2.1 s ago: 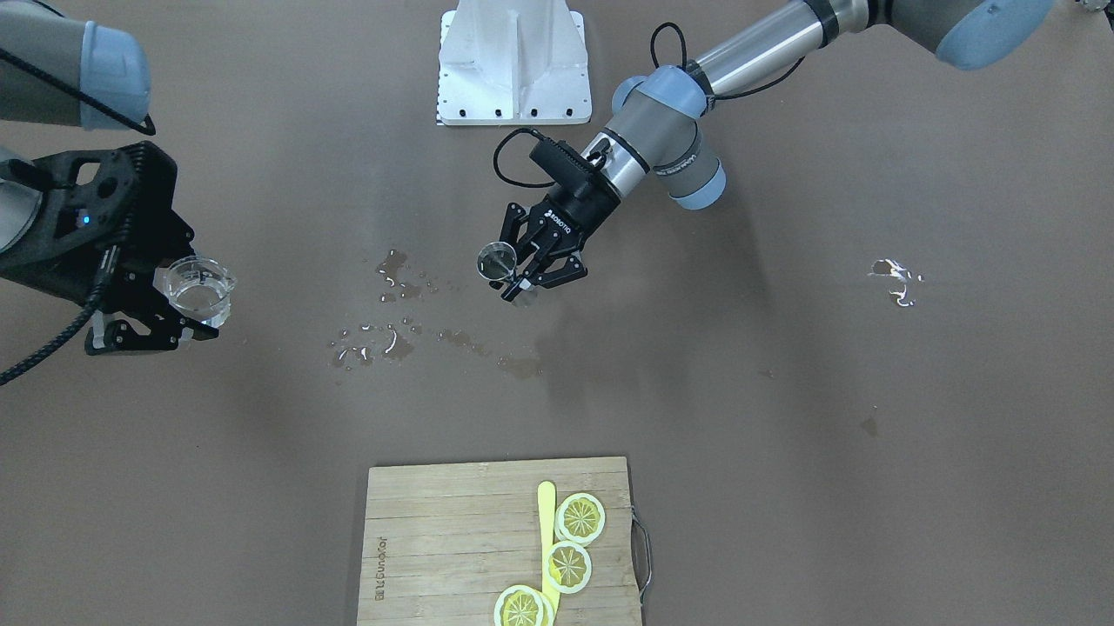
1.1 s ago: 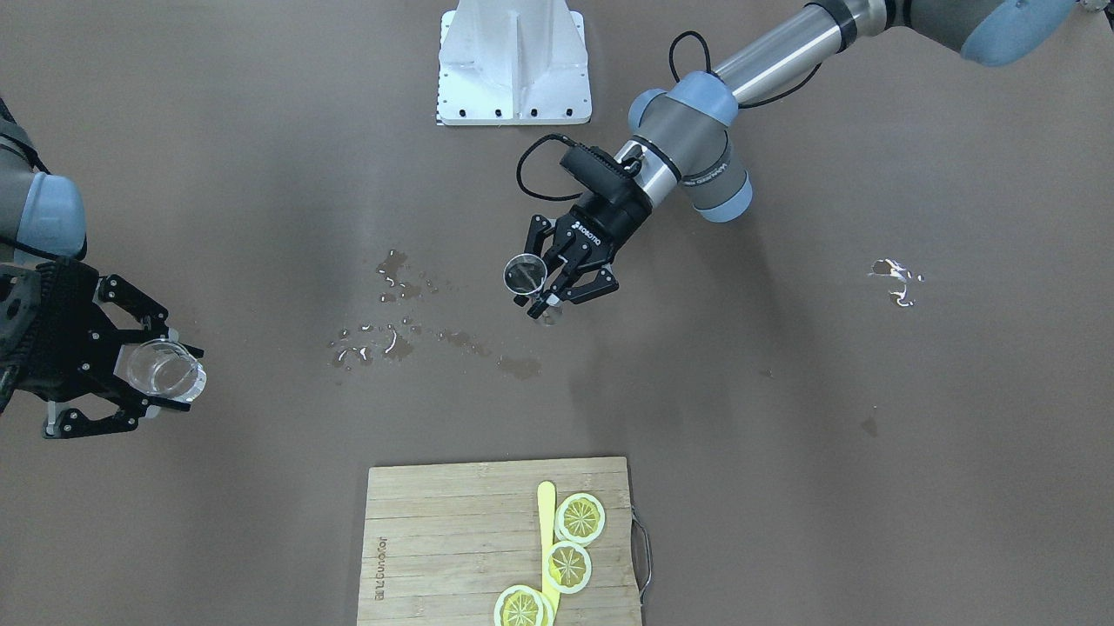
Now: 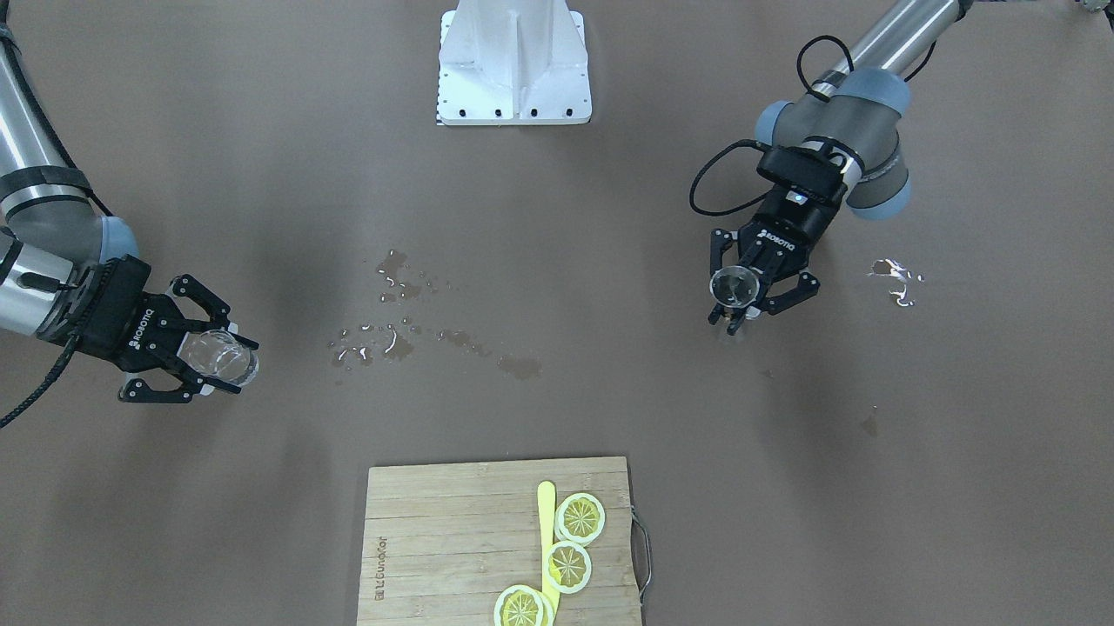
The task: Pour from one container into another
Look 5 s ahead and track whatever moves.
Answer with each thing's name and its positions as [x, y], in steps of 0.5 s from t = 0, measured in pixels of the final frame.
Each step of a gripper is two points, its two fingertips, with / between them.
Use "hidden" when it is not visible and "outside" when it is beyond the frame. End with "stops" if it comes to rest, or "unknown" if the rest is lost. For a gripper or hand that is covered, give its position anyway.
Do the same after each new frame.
small clear glass cup: [219, 356] [202, 360] [176, 348] [150, 334] [157, 329] [164, 324] [166, 323] [164, 324] [163, 328] stops
steel jigger: [736, 301] [812, 307] [858, 314] [899, 320] [910, 313] [920, 306] [923, 302] [920, 300] [914, 298] [906, 296] [898, 295]
robot's left gripper: [729, 334]/[714, 326] [811, 340]/[794, 333] [836, 351]/[819, 345] [899, 351]/[881, 348] [917, 332]/[901, 332] [928, 329]/[914, 331] [932, 327]/[919, 329] [930, 324]/[919, 328] [919, 320]/[908, 324] [914, 317]/[904, 321] [908, 314]/[897, 318]
robot's right gripper: [254, 351]/[239, 389] [235, 355]/[221, 390] [223, 341]/[210, 375] [183, 330]/[169, 362] [182, 320]/[170, 351] [194, 315]/[184, 344] [184, 316]/[175, 346] [184, 318]/[174, 348] [185, 313]/[171, 354] [182, 304]/[163, 360] [172, 312]/[150, 369]

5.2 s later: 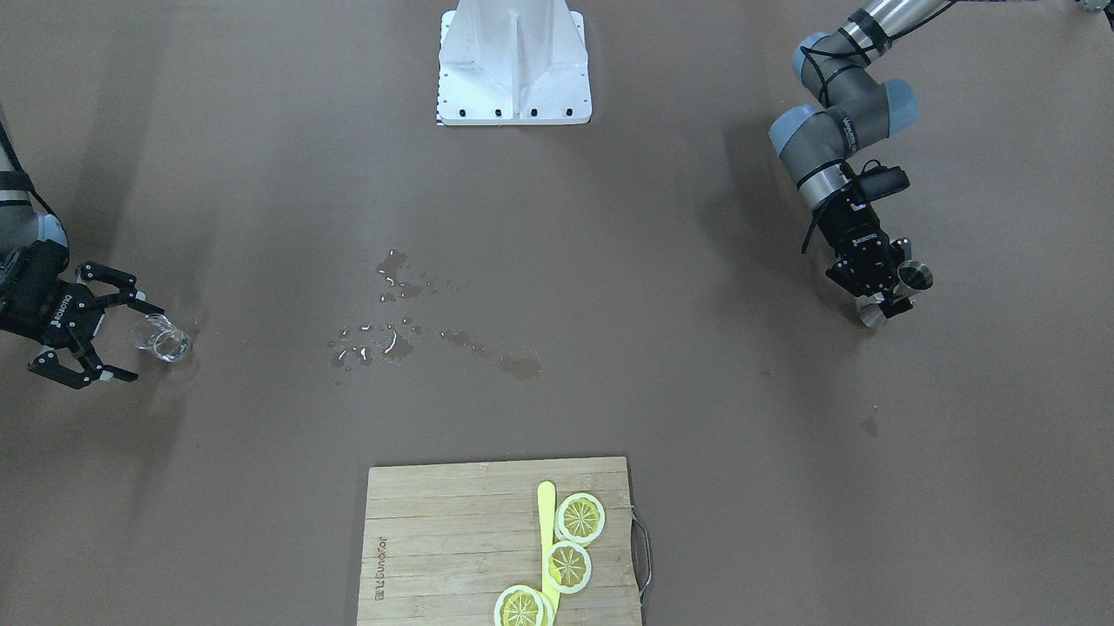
robot's left gripper: [905, 312]/[895, 317] [903, 311]/[893, 316] [908, 308]/[887, 317] [917, 301]/[884, 314] [921, 276]/[870, 293] [919, 257]/[867, 271] [944, 228]/[889, 240] [943, 198]/[882, 209] [904, 196]/[835, 207] [885, 250]/[806, 256] [903, 356]/[818, 348]
robot's right gripper: [162, 317]/[137, 375] [125, 319]/[95, 383] [111, 329]/[78, 396] [95, 388]/[48, 459] [32, 459]/outside outside outside outside outside outside outside

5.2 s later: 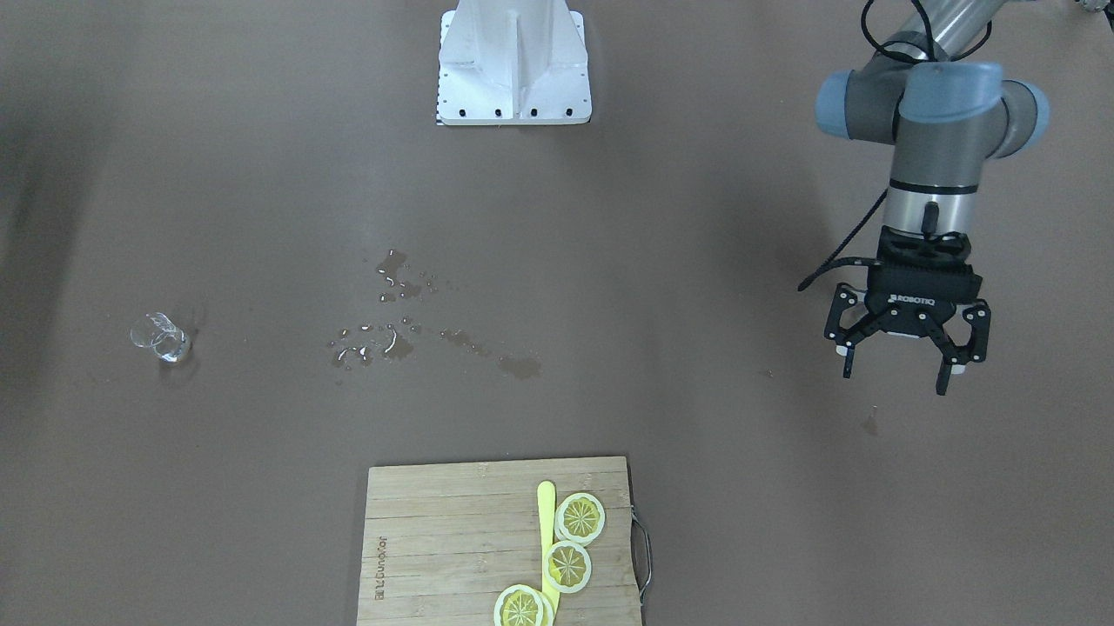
robot's left gripper: [935, 391]/[850, 376] [1052, 413]/[970, 401] outside/[1058, 355] outside/[1104, 262] outside stops

